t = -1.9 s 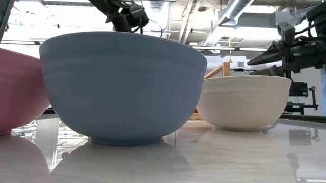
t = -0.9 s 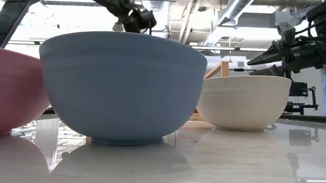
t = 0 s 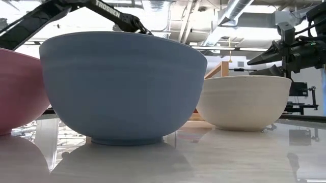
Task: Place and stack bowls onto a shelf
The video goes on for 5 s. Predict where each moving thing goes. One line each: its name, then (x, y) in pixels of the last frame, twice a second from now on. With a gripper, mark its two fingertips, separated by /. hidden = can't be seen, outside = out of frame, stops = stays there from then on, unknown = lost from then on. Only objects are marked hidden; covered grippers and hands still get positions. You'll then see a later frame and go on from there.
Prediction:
robot's left gripper: (150, 77)/(150, 77) (146, 83)/(146, 83) (148, 90)/(148, 90) (145, 91)/(145, 91) (145, 91)/(145, 91) (146, 91)/(144, 92) (143, 90)/(141, 91) (140, 85)/(138, 86) (143, 86)/(140, 87) (144, 86)/(141, 88) (145, 86)/(141, 88)

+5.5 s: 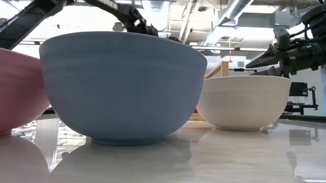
pink bowl: (15, 90) (15, 90) (15, 90) (15, 90) (15, 90) (15, 90) (14, 89) (27, 46) (88, 30) (139, 43) hidden
robot's left gripper: (145, 73)/(142, 75) (140, 30)/(139, 21) (116, 2)/outside (61, 52)/(28, 31) (81, 59)/(61, 49) (83, 92)/(60, 87) (84, 90)/(83, 90) (72, 60)/(72, 60) (121, 40)/(121, 40) (145, 43)/(145, 43) (146, 58)/(146, 58)

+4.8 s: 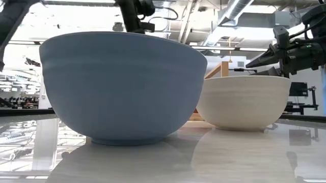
robot's left gripper: (146, 52)/(146, 52) (143, 72)/(143, 72) (146, 74)/(146, 74) (145, 76)/(145, 76) (146, 77)/(146, 77) (146, 77)/(146, 77) (146, 77)/(146, 77) (142, 83)/(142, 83) (145, 82)/(145, 82) (144, 77)/(143, 77) (147, 75)/(147, 75)
robot's right gripper: (248, 65)/(251, 75) (248, 65)/(251, 75) (248, 68)/(251, 78) (248, 74)/(251, 83) stops

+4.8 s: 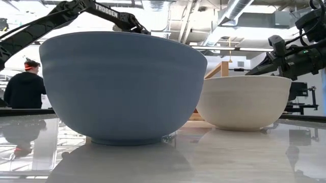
robot's left gripper: (146, 72)/(146, 72) (146, 79)/(146, 79) (144, 82)/(144, 82) (159, 57)/(159, 57) (163, 29)/(163, 29) (160, 11)/(160, 11) outside (159, 2)/(159, 2) (146, 20)/(146, 13) (151, 42)/(152, 27) (156, 74)/(157, 64)

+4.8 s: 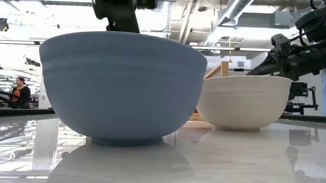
blue bowl: (123, 86) (123, 86) (115, 79) (144, 26) (135, 46) (134, 63) (133, 77) (133, 84) (131, 87) stops
robot's left gripper: (155, 59)/(157, 47) (160, 82)/(160, 75) (159, 100)/(159, 100) (154, 54)/(154, 54) (146, 45)/(146, 45) (140, 50)/(140, 50) (147, 63)/(147, 63) (146, 75)/(146, 75) (147, 77)/(147, 77) stops

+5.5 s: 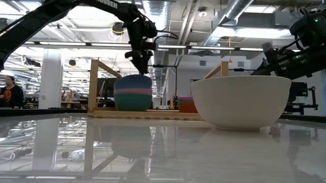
blue bowl: (133, 86) (132, 88) (132, 89) (131, 90) (130, 90) (130, 90) (131, 92) stops
robot's left gripper: (151, 66)/(148, 67) (147, 61)/(147, 61) (141, 72)/(141, 72) (141, 79)/(141, 79) (145, 65)/(145, 65) (142, 58)/(142, 58) (124, 76)/(124, 76) (130, 66)/(130, 66) (122, 80)/(122, 80) (155, 72)/(155, 72) (195, 55)/(197, 51)

